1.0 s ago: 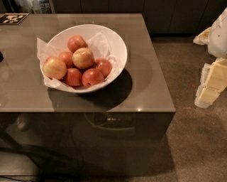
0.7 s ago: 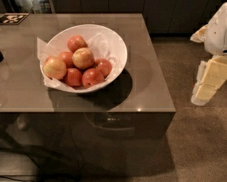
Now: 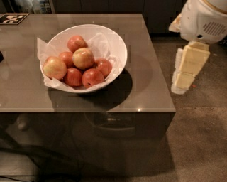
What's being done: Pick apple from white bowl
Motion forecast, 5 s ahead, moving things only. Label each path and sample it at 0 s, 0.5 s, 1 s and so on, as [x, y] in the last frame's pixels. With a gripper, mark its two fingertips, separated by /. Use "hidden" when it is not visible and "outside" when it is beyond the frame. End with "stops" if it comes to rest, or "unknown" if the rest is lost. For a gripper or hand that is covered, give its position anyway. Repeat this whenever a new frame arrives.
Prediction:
robot gripper: [178, 91]/[170, 30] [160, 86]/[149, 24] [145, 81]/[136, 22] [125, 74]/[119, 21] [111, 71]/[106, 24] [100, 69]/[102, 28] [94, 68]/[99, 32] [92, 68]/[98, 32] [89, 69]/[96, 30] [83, 69]/[91, 31] [80, 72]/[88, 35]

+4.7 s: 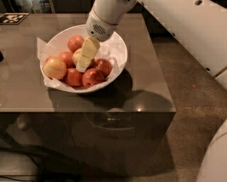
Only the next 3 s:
yellow-red apple: [83, 58] [83, 58] [83, 58] [83, 58] [83, 59] [85, 52] [87, 45]
robot gripper: [81, 70]/[89, 33] [79, 72]/[88, 36] [78, 74]/[87, 39] [78, 73]/[86, 44] [80, 70]/[85, 52] [82, 64]/[87, 45] [84, 58]/[89, 39]

